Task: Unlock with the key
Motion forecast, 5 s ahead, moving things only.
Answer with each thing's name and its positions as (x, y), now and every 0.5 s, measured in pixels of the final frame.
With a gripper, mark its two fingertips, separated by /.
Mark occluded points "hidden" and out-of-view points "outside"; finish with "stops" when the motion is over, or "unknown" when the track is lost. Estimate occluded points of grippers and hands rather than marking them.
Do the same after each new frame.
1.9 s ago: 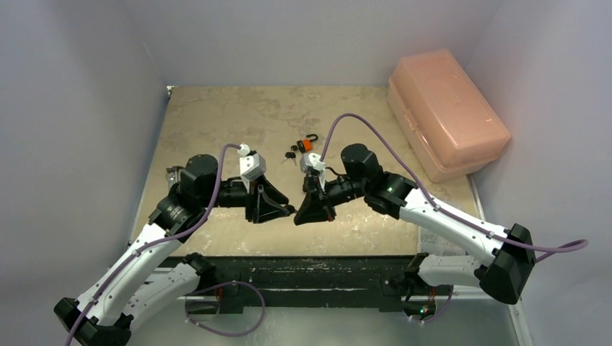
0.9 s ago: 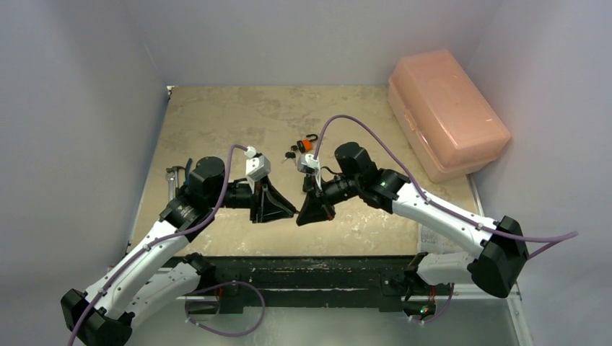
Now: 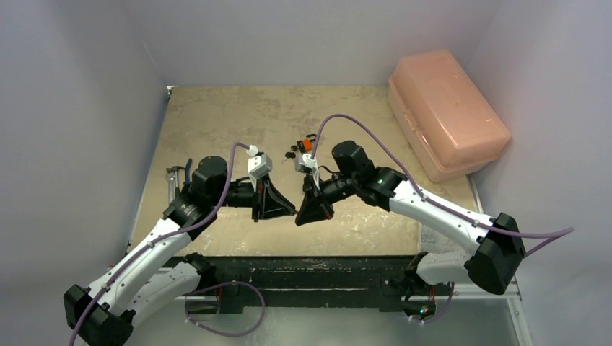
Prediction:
black padlock: (312, 181) (312, 181) (312, 181) (312, 181) (312, 181) (312, 181) (311, 181) (310, 181) (318, 173) (338, 174) (344, 166)
black-headed key: (295, 211) (292, 205) (279, 190) (271, 184) (268, 183) (266, 182) (265, 182) (265, 182) (268, 183) (283, 182) (301, 179)
robot's left gripper: (295, 209)/(295, 211) (291, 202)/(291, 203) (276, 188)/(277, 190) (268, 183)/(269, 184) (266, 182)/(267, 184) (263, 181)/(265, 182) (263, 180)/(264, 181) (263, 180)/(265, 182) (265, 181)/(267, 182) (280, 180)/(282, 181) (299, 177)/(301, 178)
robot's right gripper: (296, 221)/(296, 221) (300, 203)/(311, 184) (301, 173)/(325, 169) (302, 170)/(328, 171) (302, 172)/(328, 174) (299, 179)/(323, 179) (304, 181)/(319, 181) (302, 184)/(315, 185) (313, 167)/(326, 172) (335, 166)/(340, 178) (347, 157)/(348, 170)

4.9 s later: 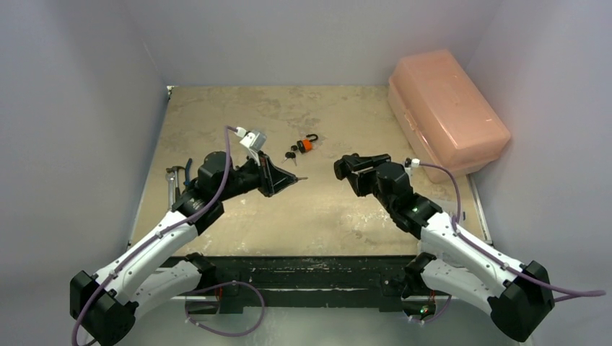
black-headed key: (298, 179) (315, 181) (324, 173) (325, 173) (326, 172) (326, 172) (330, 172) (334, 171) (337, 170) (335, 170) (329, 169)
robot's left gripper: (295, 177)/(297, 178) (312, 179)/(313, 180) (322, 171)/(323, 172) (326, 172)/(327, 173) (326, 170)/(327, 171) (326, 170)/(328, 170) (329, 171)/(330, 171) (332, 170)/(334, 170) (336, 171)/(337, 171) (337, 170)/(338, 170) (327, 167)/(329, 168)

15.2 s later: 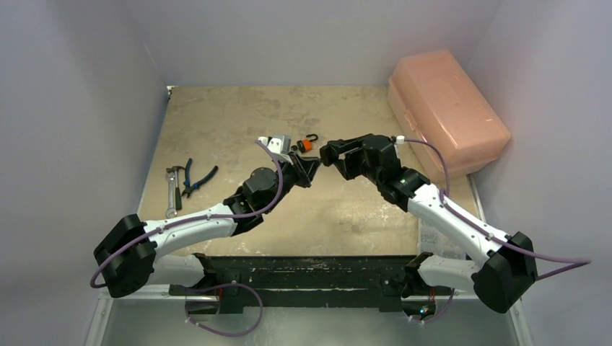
black padlock: (329, 153) (327, 153) (325, 154) (324, 156) (324, 162) (325, 165) (326, 165) (328, 163) stops
black-headed key: (319, 161) (318, 160) (317, 160) (316, 163) (316, 171) (317, 177) (318, 178) (319, 174) stops
robot's left gripper: (318, 158)/(320, 158) (316, 159)/(318, 159) (317, 156)/(319, 156) (312, 157)/(324, 160) (304, 165)/(317, 172) (309, 171)/(318, 178) (314, 176)/(318, 179) (318, 173)/(320, 174) (318, 171)/(320, 172) (318, 172)/(319, 173) (299, 163)/(325, 180)
robot's right gripper: (329, 145)/(332, 160) (326, 146)/(329, 161) (323, 146)/(326, 161) (322, 149)/(326, 163) (322, 155)/(328, 169) (323, 158)/(329, 172) (323, 158)/(330, 172) (327, 155)/(333, 169) stops

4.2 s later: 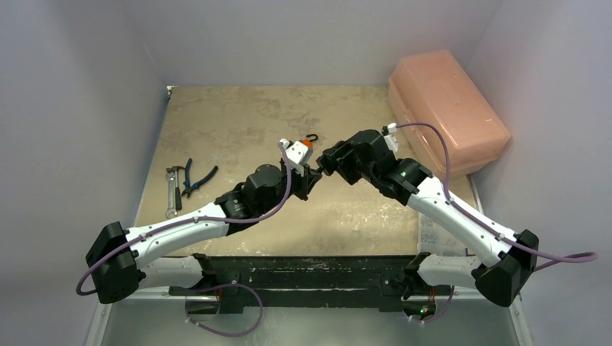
black padlock: (328, 162) (329, 160) (330, 159) (331, 158) (329, 159) (328, 160) hidden hidden (292, 173) (294, 179) (293, 179)
black-headed key: (320, 171) (321, 172) (321, 172) (321, 173) (320, 173) hidden hidden hidden (307, 166) stops
robot's left gripper: (318, 172)/(320, 173) (314, 170)/(322, 176) (298, 163)/(324, 179) (311, 164)/(331, 176) (317, 163)/(334, 171) (321, 163)/(330, 167) (307, 167)/(316, 171) (301, 159)/(310, 165) (297, 160)/(304, 169) (297, 174)/(303, 183) (296, 171)/(302, 181)
robot's right gripper: (326, 154)/(336, 166) (325, 155)/(335, 167) (326, 155)/(336, 167) (326, 154)/(336, 164) (323, 157)/(333, 167) (323, 157)/(331, 167) (322, 153)/(335, 166) (324, 147)/(340, 162) (329, 144)/(346, 162) (321, 154)/(336, 172) (306, 164)/(316, 175)

